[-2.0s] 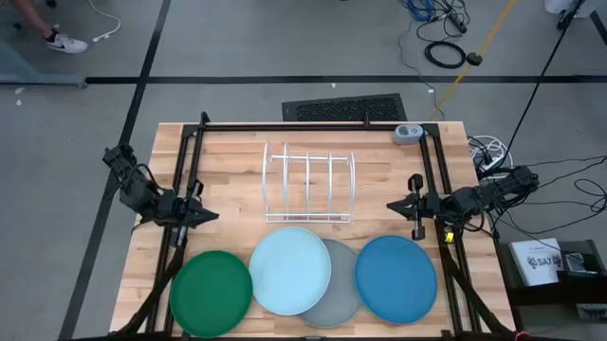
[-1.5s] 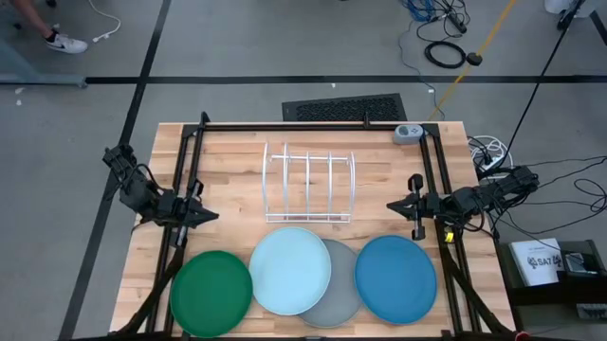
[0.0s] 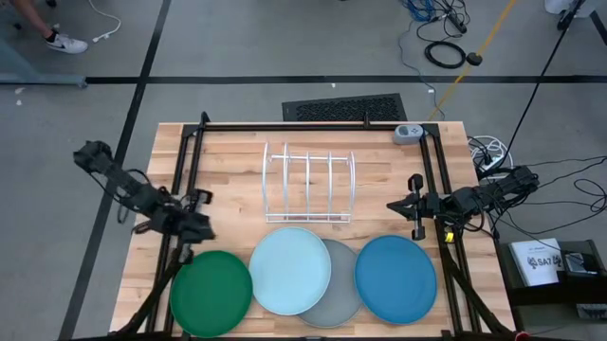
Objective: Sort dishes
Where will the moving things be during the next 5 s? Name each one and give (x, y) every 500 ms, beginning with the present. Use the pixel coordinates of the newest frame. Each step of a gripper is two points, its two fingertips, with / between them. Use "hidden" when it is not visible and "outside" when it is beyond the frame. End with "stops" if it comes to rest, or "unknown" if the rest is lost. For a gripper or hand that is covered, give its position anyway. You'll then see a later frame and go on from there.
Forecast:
green plate: (211, 294) (211, 294) (211, 294) (211, 294) (211, 294) (218, 296) (220, 295) (220, 276) (226, 242) (241, 226) (244, 198)
light blue plate: (290, 271) (290, 271) (290, 271) (290, 271) (290, 271) (292, 272) (297, 274) (304, 276) (314, 278) stops
robot's left gripper: (217, 240)/(217, 240) (260, 260)/(260, 260) (263, 263)/(261, 272) (232, 244)/(231, 259) (231, 243)/(230, 257) (232, 250)/(230, 260) (230, 255)/(230, 255) (226, 237)/(226, 237) (226, 206)/(226, 206) (237, 186)/(237, 186) (231, 150)/(231, 150)
robot's right gripper: (387, 206)/(387, 205) (387, 205)/(387, 205) (391, 201)/(391, 201) (393, 195)/(393, 195) (393, 196)/(393, 195) (393, 196)/(393, 195) (393, 196)/(392, 195) (393, 196)/(392, 196) (392, 196)/(392, 196) (391, 198)/(391, 198) (391, 189)/(391, 189)

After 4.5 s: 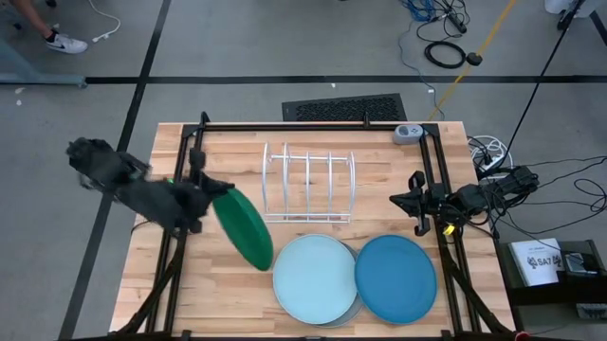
green plate: (241, 226) (244, 198) (266, 170) (267, 147) (274, 141) (274, 142) (276, 147) (275, 151) (276, 160) (276, 168) (275, 176)
robot's left gripper: (237, 186)/(237, 186) (231, 150)/(231, 150) (259, 118)/(259, 118) (269, 101)/(269, 101) (278, 99)/(278, 99) (278, 102)/(278, 102) (278, 106)/(276, 110) (276, 112)/(274, 115) (276, 120)/(271, 127) (279, 136)/(271, 144) (279, 141)/(271, 150)
robot's right gripper: (391, 198)/(391, 198) (391, 189)/(391, 189) (395, 186)/(395, 185) (393, 186)/(394, 186) (394, 184)/(394, 183) stops

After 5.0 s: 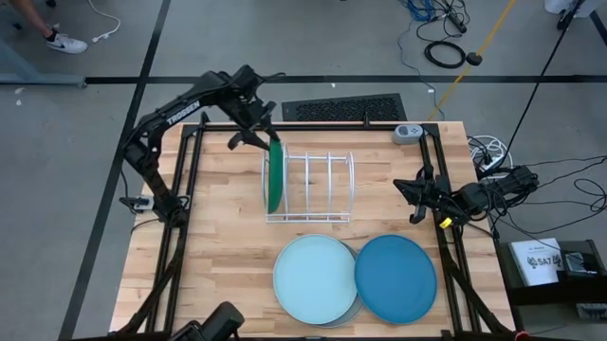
light blue plate: (315, 279) (315, 279) (315, 279) (315, 279) (315, 279) (315, 279) (315, 279) (311, 268) (310, 266) (307, 241) (300, 197)
gray plate: (324, 283) (324, 283) (324, 283) (324, 283) (324, 283) (324, 283) (324, 283) (320, 274) hidden hidden (317, 269)
robot's left gripper: (279, 141)/(271, 150) (278, 146)/(271, 157) (272, 136)/(265, 151) (279, 149)/(272, 167) (289, 218)/(280, 236) (286, 279)/(275, 294) (287, 286)/(277, 298) (285, 292)/(283, 294) (282, 297)/(282, 297) (301, 279)/(301, 279) (308, 229)/(308, 229)

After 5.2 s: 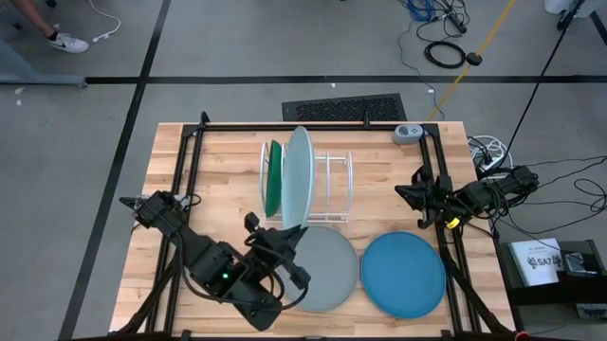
light blue plate: (298, 180) (345, 192) (328, 165) (306, 156) (296, 157) (296, 157) (297, 163) (296, 172) stops
robot's left gripper: (307, 226)/(307, 226) (346, 262)/(346, 262) (328, 201)/(328, 201) (298, 193)/(298, 193) (291, 194)/(291, 194) (297, 191)/(297, 191) (302, 186)/(302, 186) (303, 188)/(305, 190) (302, 190)/(307, 194) (304, 229)/(307, 238) (303, 285)/(302, 296)

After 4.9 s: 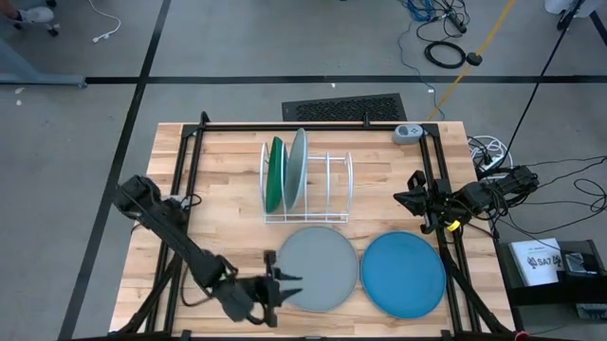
gray plate: (317, 269) (317, 269) (317, 268) (317, 263) (308, 257) (325, 242) (342, 226) (357, 208) (369, 185) (347, 168) (326, 162)
robot's left gripper: (303, 280)/(303, 289) (297, 294)/(295, 307) (296, 295)/(294, 305) (299, 290)/(298, 298) (294, 307)/(294, 307) (328, 316)/(328, 316) (340, 274)/(340, 274) (374, 259)/(374, 259) (382, 226)/(382, 226) (335, 200)/(335, 200) (333, 192)/(333, 192)

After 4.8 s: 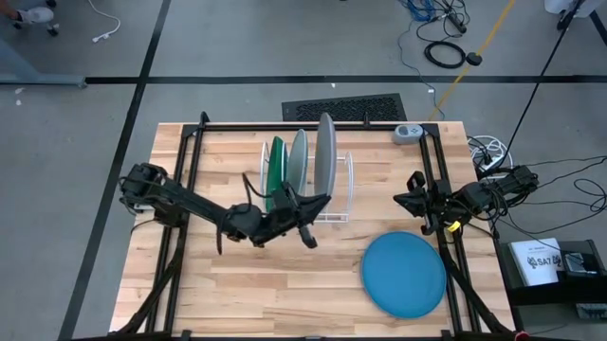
robot's left gripper: (330, 197)/(330, 197) (336, 189)/(336, 189) (333, 188)/(333, 188) (330, 186)/(332, 188) (330, 188)/(336, 196) (342, 215)/(346, 228) (350, 234)/(353, 248) (336, 268)/(337, 284) (323, 289)/(323, 304) (321, 285)/(321, 299) (319, 286)/(318, 300)
robot's right gripper: (395, 198)/(395, 197) (395, 198)/(395, 197) (395, 198)/(395, 197) (395, 198)/(395, 197) (395, 198)/(395, 198) (395, 198)/(395, 198) (395, 199)/(395, 198) (397, 207)/(397, 206) (396, 231)/(394, 228) (376, 260)/(372, 248) (380, 296)/(380, 284)

